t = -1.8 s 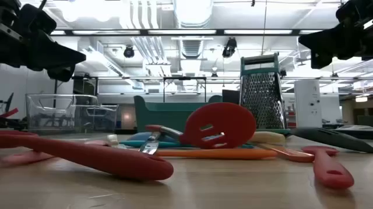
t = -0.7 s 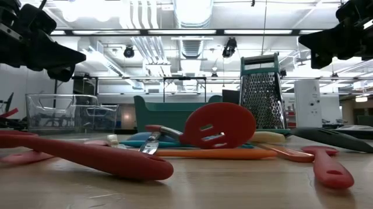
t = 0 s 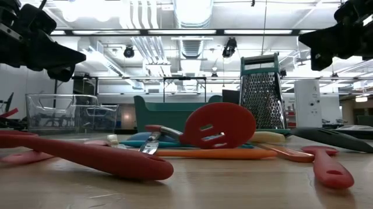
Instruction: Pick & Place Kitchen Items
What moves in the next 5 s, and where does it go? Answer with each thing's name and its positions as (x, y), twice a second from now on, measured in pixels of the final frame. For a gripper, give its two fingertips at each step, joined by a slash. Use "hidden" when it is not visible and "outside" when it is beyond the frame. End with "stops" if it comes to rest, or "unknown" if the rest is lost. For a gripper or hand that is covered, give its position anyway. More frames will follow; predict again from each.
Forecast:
light wooden spatula: (244, 139) (244, 139) (244, 139) (244, 139) (244, 139) (244, 139) (244, 139) (244, 139) (243, 138) (242, 131) (248, 112)
red silicone spatula: (328, 165) (328, 165) (328, 165) (328, 165) (328, 165) (328, 165) (329, 165) (330, 165) (343, 165) (347, 165) (347, 165)
robot's right gripper: (299, 37)/(299, 37) (296, 16)/(296, 16) (267, 55)/(267, 55) (246, 60)/(247, 66) (245, 96)/(249, 103) (254, 126)/(257, 127) (240, 126)/(246, 128) (253, 144)/(258, 144) (254, 143)/(256, 143) (254, 135)/(256, 135) (268, 111)/(270, 112)

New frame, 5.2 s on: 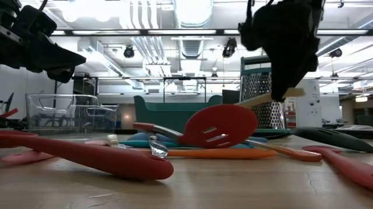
light wooden spatula: (252, 103) (281, 71) (325, 42) hidden hidden hidden hidden hidden hidden hidden hidden
robot's right gripper: (276, 100)/(279, 102) (322, 60)/(324, 65) outside outside outside outside outside outside (321, 50)/(323, 56) (269, 113)/(279, 118) (250, 141)/(267, 144)

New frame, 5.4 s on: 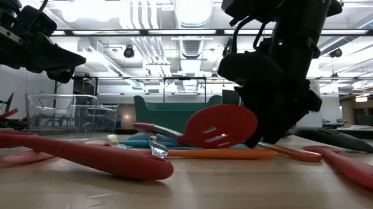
metal utensil with brown wooden handle: (277, 149) (281, 148) (293, 145) (310, 96) (328, 53) (348, 28) hidden hidden hidden hidden hidden
red silicone spatula: (347, 165) (353, 164) (361, 156) stops
robot's right gripper: (251, 152)/(266, 153) (259, 155)/(265, 155) (259, 146)/(261, 147) (254, 111)/(255, 112) (302, 46)/(303, 48) outside outside outside outside outside outside

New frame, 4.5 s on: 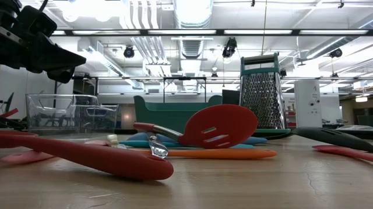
red slotted spoon: (200, 128) (200, 128) (200, 128) (200, 128) (200, 128) (200, 128) (200, 128) (200, 128) (200, 128) (195, 128) (188, 127)
silver table knife: (157, 146) (157, 146) (157, 146) (157, 146) (157, 146) (157, 146) (157, 146) (157, 146) (157, 146) (166, 142) (166, 141)
robot's right gripper: outside outside outside (249, 30)/(250, 32) (200, 36)/(203, 43) (179, 64)/(188, 74) (159, 103)/(173, 113) (159, 121)/(171, 126) (163, 134)/(177, 137) (166, 140)/(173, 141) (166, 138)/(171, 139)

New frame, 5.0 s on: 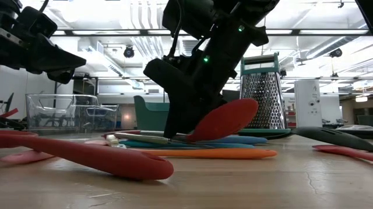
red slotted spoon: (188, 127) (191, 100) (191, 78) (188, 77) (185, 76) (185, 79) (186, 82) (184, 91) (180, 102) (177, 112) (176, 114)
robot's right gripper: (166, 138)/(171, 139) (169, 115)/(174, 117) (179, 85)/(182, 86) (180, 82)/(183, 82) (179, 79)/(182, 78) (180, 80)/(183, 80) (181, 83)/(184, 84) (181, 84)/(184, 84) (172, 80)/(174, 80) (155, 66)/(159, 68) (151, 62)/(154, 64)

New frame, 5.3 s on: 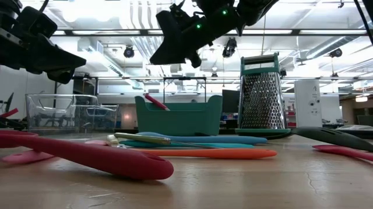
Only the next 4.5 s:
silver table knife: (166, 141) (166, 141) (166, 141) (166, 141) (166, 141) (166, 141) (171, 141) (174, 134) (173, 116) (177, 87)
robot's right gripper: (150, 61)/(152, 63) (142, 53)/(147, 57) (135, 42)/(142, 51) (142, 49)/(151, 60) (141, 109)/(152, 112) (142, 141)/(151, 141) (146, 142)/(151, 141) (149, 140)/(152, 140) (145, 115)/(148, 116) (145, 82)/(148, 84)

